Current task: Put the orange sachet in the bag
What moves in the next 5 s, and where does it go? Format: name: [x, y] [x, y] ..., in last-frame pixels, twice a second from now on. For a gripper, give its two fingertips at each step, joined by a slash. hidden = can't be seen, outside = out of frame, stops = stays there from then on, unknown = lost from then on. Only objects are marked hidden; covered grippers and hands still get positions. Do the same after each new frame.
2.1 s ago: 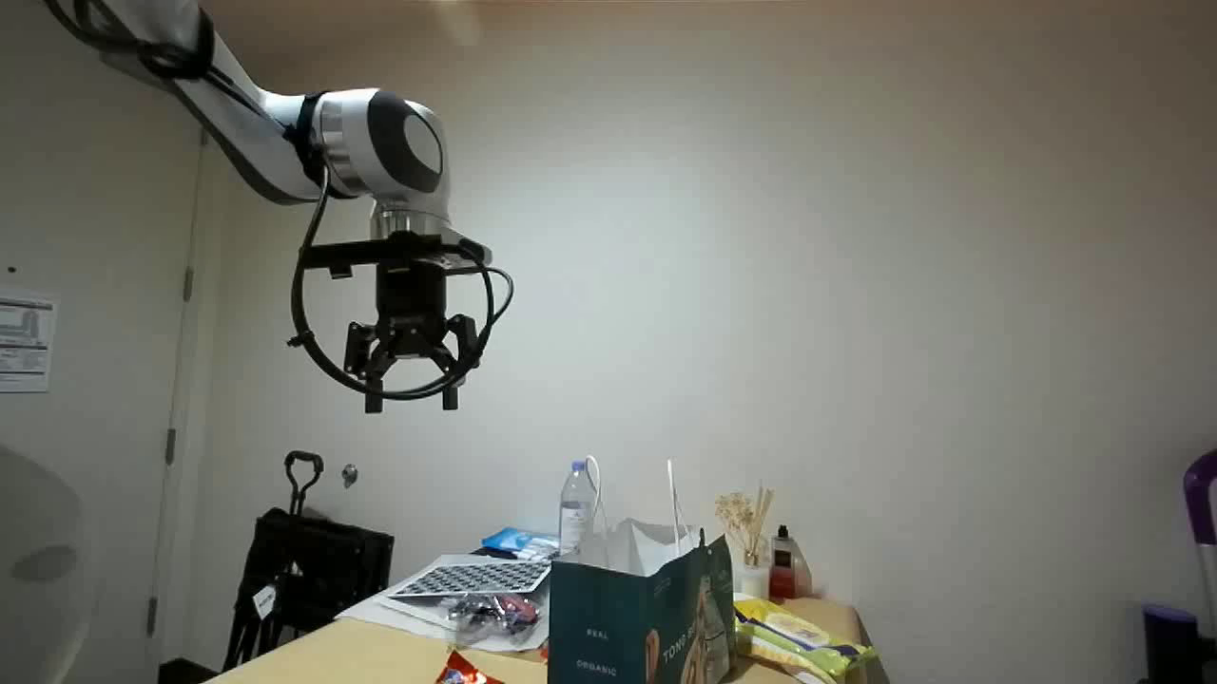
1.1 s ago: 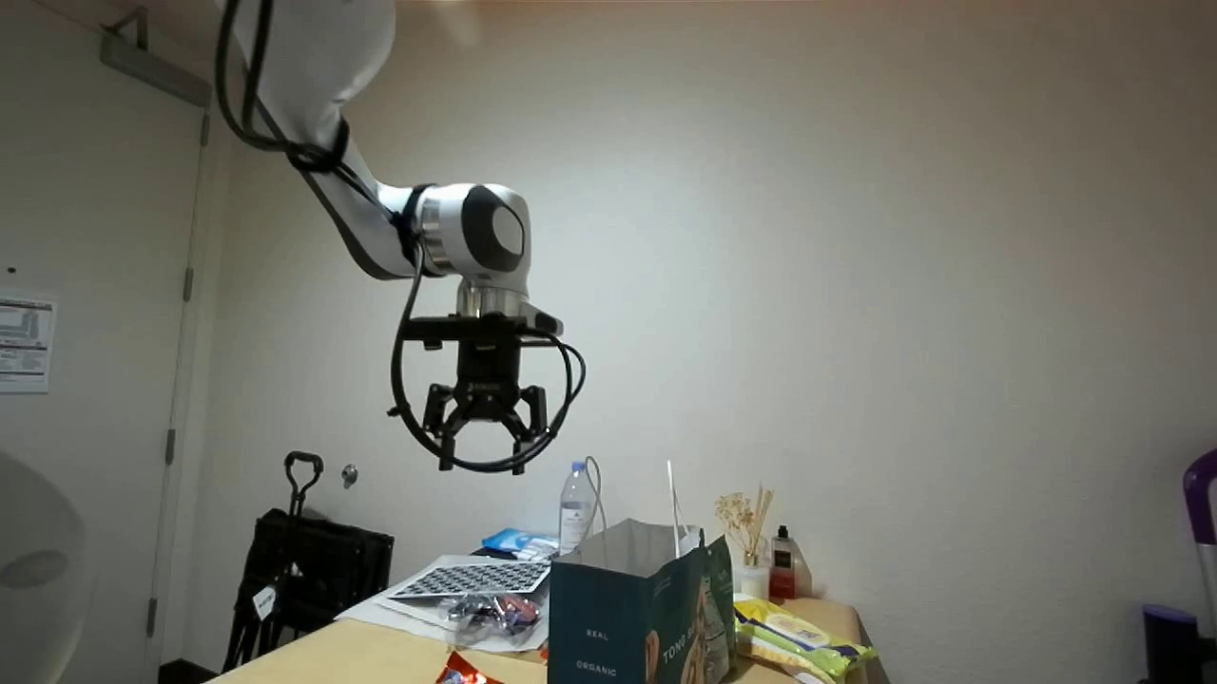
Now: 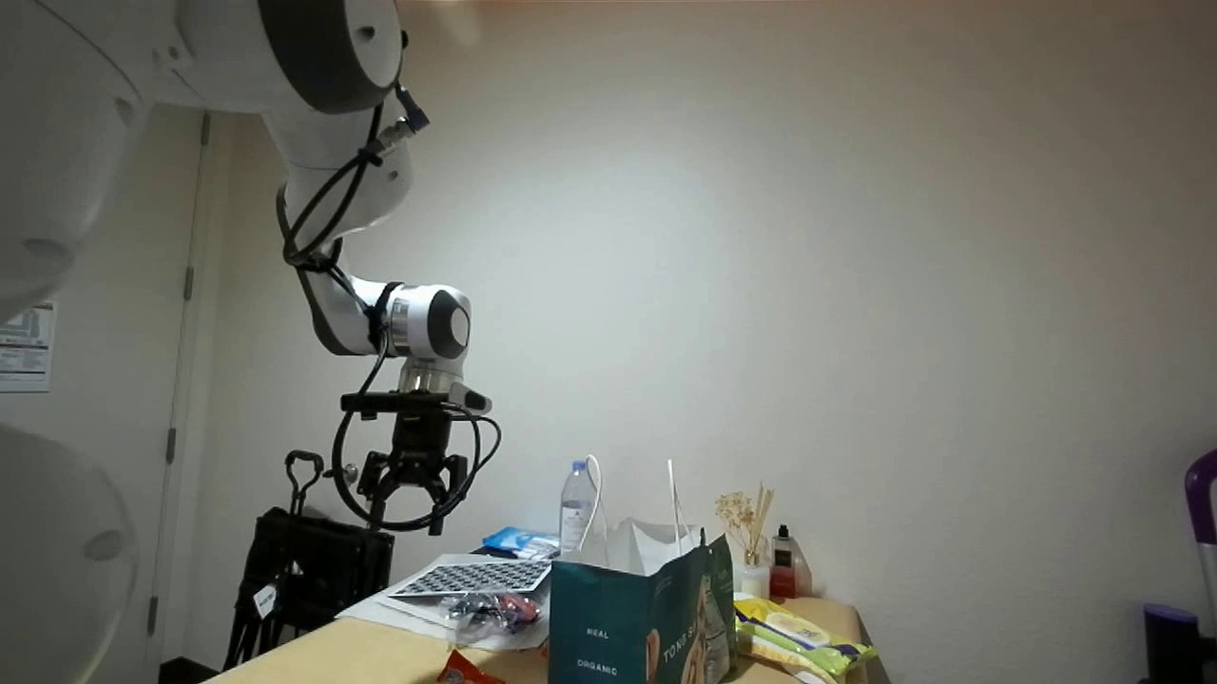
orange sachet: [466, 678] [466, 678] [466, 678] [466, 678] [466, 678] [466, 678] [466, 678] [459, 680] [450, 678] [432, 665] [397, 638]
gripper: [433, 536]/[377, 532] [436, 544]/[385, 540] [452, 587]/[413, 577] [443, 598]/[403, 585] [438, 677]/[395, 664] [448, 678]/[405, 667] [495, 680]/[455, 680] [484, 671]/[450, 670] [478, 682]/[462, 681] [464, 679]/[462, 679] [434, 627]/[433, 627]

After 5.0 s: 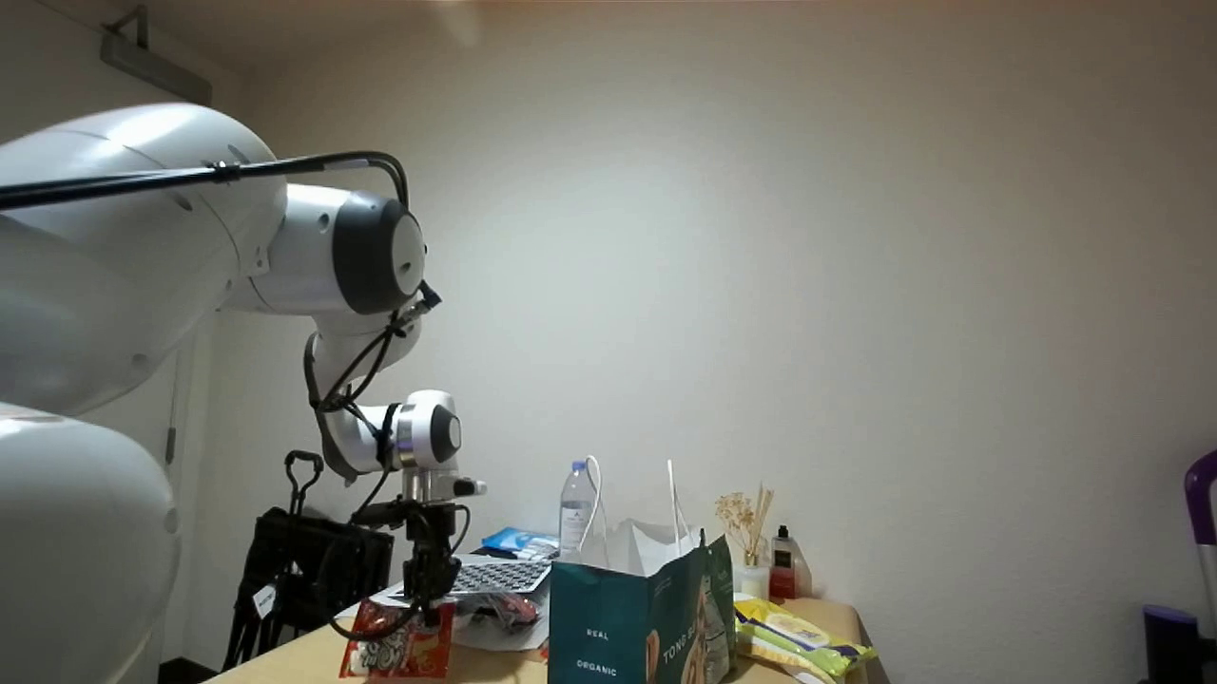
orange sachet: [397, 638] [371, 539] [372, 522] [414, 439] [433, 410] [479, 380] [511, 381] [538, 385] [601, 388] [622, 456] hidden
gripper: [434, 627]/[433, 627] [406, 522]/[405, 522] [399, 506]/[398, 506] [440, 416]/[440, 416] [456, 385]/[456, 385] [494, 361]/[494, 361] [532, 352]/[533, 352] [533, 363]/[534, 363] [609, 370]/[610, 370] [621, 411]/[628, 408] [611, 406]/[649, 392]

